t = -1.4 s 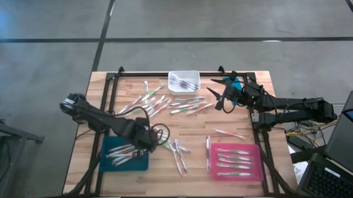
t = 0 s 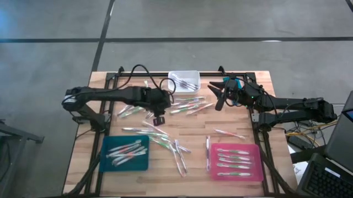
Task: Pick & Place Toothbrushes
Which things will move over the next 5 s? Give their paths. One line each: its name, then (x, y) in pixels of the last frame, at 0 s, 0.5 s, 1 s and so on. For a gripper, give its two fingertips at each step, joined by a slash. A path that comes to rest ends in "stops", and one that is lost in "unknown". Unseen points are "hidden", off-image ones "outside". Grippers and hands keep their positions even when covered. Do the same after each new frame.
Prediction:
wrapped gray toothbrush: (130, 106) (130, 106) (130, 106) (130, 106) (130, 106) (129, 106) (129, 106) (130, 105) (138, 97) (156, 91) (172, 97)
robot's left gripper: (164, 109)/(165, 112) (155, 104)/(156, 106) (140, 100)/(142, 102) (130, 100)/(132, 102) (128, 102)/(131, 105) (128, 104)/(131, 107) (130, 106)/(131, 107) (125, 104)/(125, 105) (135, 99)/(135, 100) (161, 96)/(161, 97) (172, 99)/(172, 100)
robot's right gripper: (208, 85)/(209, 83) (208, 88)/(208, 87) (207, 90)/(209, 87) (207, 90)/(209, 86) (207, 90)/(209, 86) (207, 89)/(208, 87) (208, 89)/(208, 88) (207, 90)/(209, 87) (207, 90)/(209, 86) (207, 92)/(209, 87) (205, 96)/(207, 91)

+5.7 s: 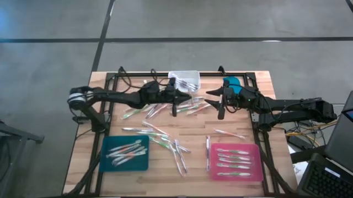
wrapped gray toothbrush: (191, 96) (202, 93) (204, 93) (206, 92) (206, 91) (204, 91) (194, 88) (184, 84) stops
robot's left gripper: (192, 96)/(192, 97) (203, 94)/(203, 95) (207, 94)/(207, 95) (207, 94)/(207, 95) (206, 92)/(207, 96) (185, 88)/(187, 94) (165, 91)/(167, 96) (161, 94)/(163, 99) stops
robot's right gripper: (204, 100)/(206, 93) (204, 99)/(206, 94) (205, 98)/(206, 94) (205, 97)/(205, 96) (205, 96)/(205, 96) (205, 97)/(205, 97) (199, 99)/(199, 98) (188, 89)/(188, 89) (188, 83)/(188, 83) stops

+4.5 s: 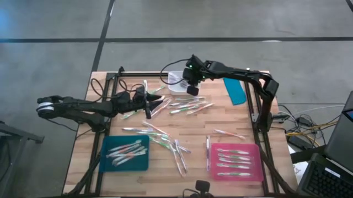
robot's left gripper: (161, 97)/(163, 101) (161, 97)/(163, 100) (161, 97)/(163, 101) (161, 97)/(163, 100) (161, 97)/(163, 100) (161, 97)/(163, 100) (161, 97)/(163, 100) (161, 96)/(163, 100) (162, 101)/(164, 105) (167, 104)/(168, 109) (171, 109)/(172, 114)
robot's right gripper: (187, 82)/(187, 82) (187, 85)/(187, 84) (188, 83)/(188, 82) (187, 86)/(188, 85) (186, 86)/(188, 84) (185, 83)/(188, 79) (196, 91)/(197, 88) (201, 95)/(201, 94) (200, 102)/(200, 101) (201, 105)/(201, 105) (201, 105)/(201, 105)

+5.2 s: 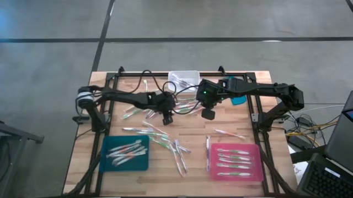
wrapped green toothbrush: (184, 109) (184, 109) (184, 109) (185, 108) (185, 106) (190, 98) (194, 95) (196, 95) stops
robot's left gripper: (172, 110)/(173, 115) (172, 111)/(173, 116) (172, 112)/(173, 115) (172, 113)/(172, 114) (170, 110)/(170, 111) (178, 103)/(179, 104) (186, 103)/(186, 104) (188, 102)/(188, 103) (187, 102)/(188, 103) (187, 102)/(187, 103) (187, 101)/(187, 106)
robot's right gripper: (201, 105)/(201, 105) (202, 106)/(202, 105) (202, 106)/(202, 106) (202, 106)/(202, 106) (205, 105)/(205, 105) (204, 106)/(204, 106) (200, 103)/(201, 102) (196, 103)/(196, 96) (189, 103)/(189, 97) (188, 100)/(188, 99) (188, 100)/(188, 99)

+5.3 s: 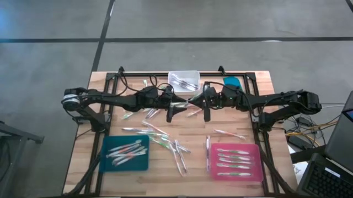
wrapped green toothbrush: (197, 95) (205, 98) (215, 108) (222, 134) (226, 156) (230, 169) (233, 174) stops
robot's left gripper: (186, 101)/(187, 109) (183, 103)/(184, 110) (183, 103)/(183, 111) (182, 103)/(183, 111) (182, 103)/(183, 110) (182, 103)/(183, 111) (182, 103)/(183, 111) (182, 103)/(183, 111) (182, 103)/(183, 111) (181, 104)/(182, 112) (179, 106)/(180, 113)
robot's right gripper: (189, 101)/(189, 100) (196, 106)/(196, 105) (210, 120)/(210, 120) (226, 145)/(226, 144) (236, 163)/(236, 162) (244, 170)/(244, 169) (244, 177)/(244, 176) (243, 178)/(242, 176) (245, 178)/(244, 172) (240, 168)/(237, 162) (215, 149)/(214, 146)

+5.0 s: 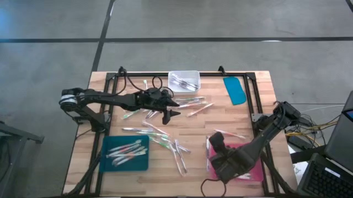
wrapped orange toothbrush: (176, 161) (176, 161) (176, 161) (176, 161) (176, 161) (176, 161) (176, 161) (175, 161) (175, 161) (174, 161) (172, 168)
wrapped green toothbrush: (162, 144) (162, 144) (162, 144) (162, 144) (162, 144) (162, 144) (162, 144) (162, 144) (162, 144) (160, 146) (153, 155)
robot's left gripper: (179, 106)/(180, 113) (177, 108)/(178, 115) (175, 109)/(176, 116) (174, 109)/(175, 117) (174, 114)/(175, 121) stops
robot's right gripper: (215, 149)/(214, 146) (203, 146)/(200, 140) (191, 155)/(190, 150) (188, 156)/(188, 152) (188, 159)/(188, 153) (184, 163)/(184, 157) (183, 163)/(184, 159) (182, 163)/(183, 157) (179, 163)/(182, 156) (181, 160)/(182, 157) (187, 155)/(187, 154)

